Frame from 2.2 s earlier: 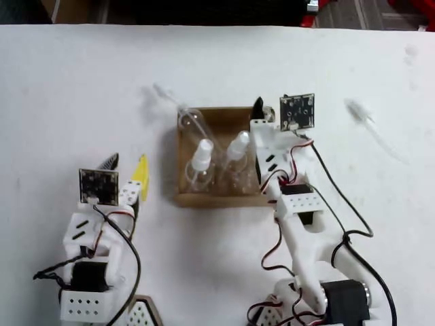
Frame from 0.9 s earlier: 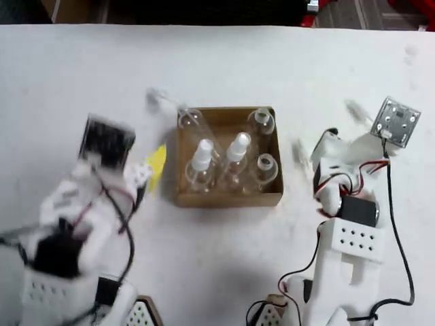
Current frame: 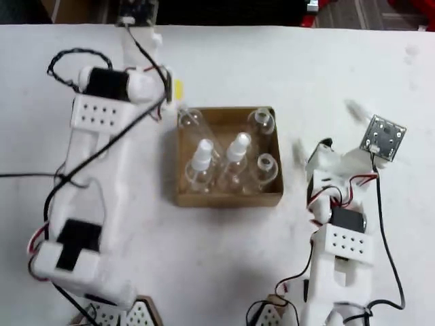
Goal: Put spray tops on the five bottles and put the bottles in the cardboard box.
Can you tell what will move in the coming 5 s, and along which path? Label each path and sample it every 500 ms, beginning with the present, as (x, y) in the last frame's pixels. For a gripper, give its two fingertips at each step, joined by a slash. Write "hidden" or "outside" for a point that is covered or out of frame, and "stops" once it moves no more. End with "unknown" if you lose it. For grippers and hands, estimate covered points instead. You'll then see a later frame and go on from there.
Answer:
clear plastic bottle: (201, 135) (201, 135) (201, 135) (203, 135) (206, 133) (206, 131) (207, 122) (186, 103) (164, 108) (145, 130) (125, 153)
left gripper: (151, 81)/(179, 83) (158, 82)/(185, 83) (164, 93)/(190, 95) (168, 98)/(194, 99) (171, 102)/(193, 100) (172, 107)/(187, 102) (171, 102)/(185, 95) (151, 81)/(164, 73) (133, 81)/(147, 74) (120, 99)/(135, 94) (107, 117)/(123, 114)

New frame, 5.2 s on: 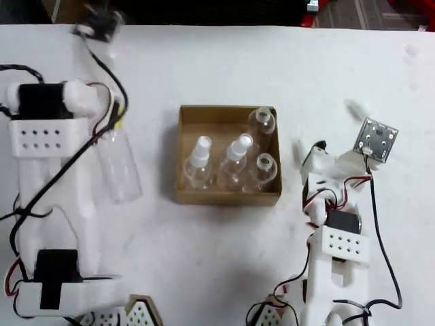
clear plastic bottle: (118, 162) (114, 172) (159, 130) (177, 120) (186, 121) (195, 122) stops
left gripper: (102, 124)/(118, 122) (102, 135)/(119, 134) (143, 88)/(158, 89) (164, 80)/(178, 84) (177, 84)/(190, 90) (190, 88)/(202, 97) (191, 85)/(207, 96) (140, 56)/(166, 62) (120, 70)/(149, 71) (128, 103)/(154, 102) (138, 114)/(158, 113)

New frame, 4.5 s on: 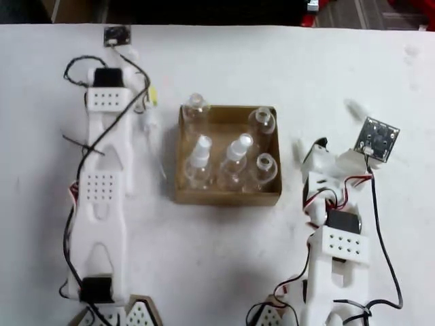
white spray top with tube: (152, 137) (152, 137) (146, 130) hidden hidden hidden (154, 33) (203, 35) (195, 29) (191, 24) (190, 26)
left gripper: (128, 103)/(154, 102) (138, 114)/(158, 113) (139, 107)/(152, 106) (133, 64)/(148, 61) (119, 18)/(137, 14) (113, 29)/(136, 29) (140, 17)/(162, 17) (200, 4)/(223, 8) (190, 2)/(211, 3) (185, 0)/(205, 0) (184, 2)/(203, 2)

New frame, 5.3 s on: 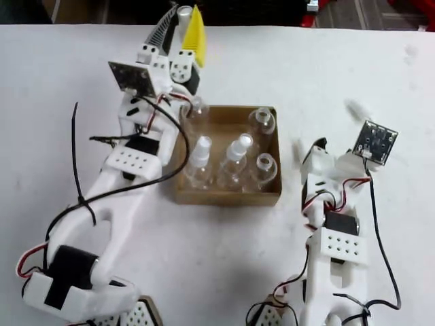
white spray top with tube: (184, 29) (189, 36) (186, 36) (180, 30) (179, 29) (177, 36) (179, 37) (181, 31) (188, 32) (188, 32) (188, 39)
left gripper: (177, 4)/(196, 5) (182, 12)/(201, 13) (180, 12)/(199, 13) (173, 5)/(192, 5) (172, 4)/(191, 4) (171, 12)/(190, 14) (173, 12)/(192, 14) (174, 5)/(194, 7) (183, 7)/(202, 9) (183, 7)/(202, 9) (183, 15)/(202, 17)

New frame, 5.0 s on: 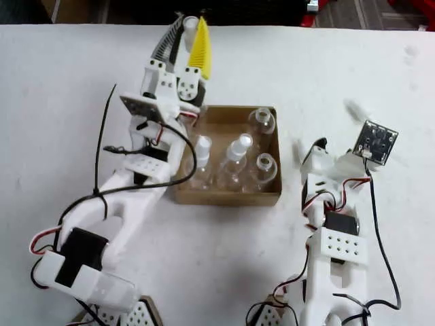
clear plastic bottle: (194, 120) (193, 122) (193, 124) (194, 125) (194, 127) stops
white spray top with tube: (188, 39) (187, 48) (186, 58) (185, 67) (186, 81) (193, 110) stops
left gripper: (183, 15)/(202, 17) (181, 24)/(199, 27) (180, 34)/(197, 36) (180, 44)/(196, 46) (178, 52)/(193, 54) (171, 55)/(183, 57) (149, 54)/(160, 55) (113, 88)/(124, 86) (102, 129)/(113, 126) (108, 141)/(119, 139) (114, 143)/(125, 142)
right gripper: (321, 139)/(326, 139) (321, 139)/(326, 139) (321, 139)/(326, 139) (321, 139)/(326, 139) (321, 139)/(326, 139) (321, 139)/(326, 139) (320, 139)/(326, 139) (317, 137)/(325, 136) (338, 127)/(355, 127) (334, 131)/(357, 130) (300, 145)/(324, 144)

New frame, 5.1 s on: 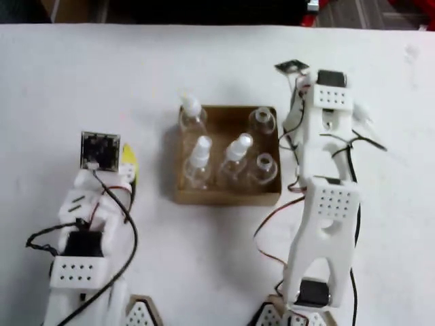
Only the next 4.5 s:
white spray top with tube: hidden hidden hidden hidden (306, 73) (303, 42) (296, 50) (298, 58) (294, 73) (277, 86)
left gripper: (116, 143)/(126, 143) (116, 143)/(126, 143) (116, 145)/(126, 144) (114, 144)/(125, 143) (107, 144)/(119, 143) stops
right gripper: (294, 148)/(318, 147) (299, 148)/(313, 147) (330, 96)/(345, 98) (332, 82)/(349, 83) (295, 61)/(317, 61) (293, 27)/(315, 30) (288, 34)/(307, 37) (291, 41)/(310, 45) (285, 58)/(304, 62) (268, 75)/(286, 75)

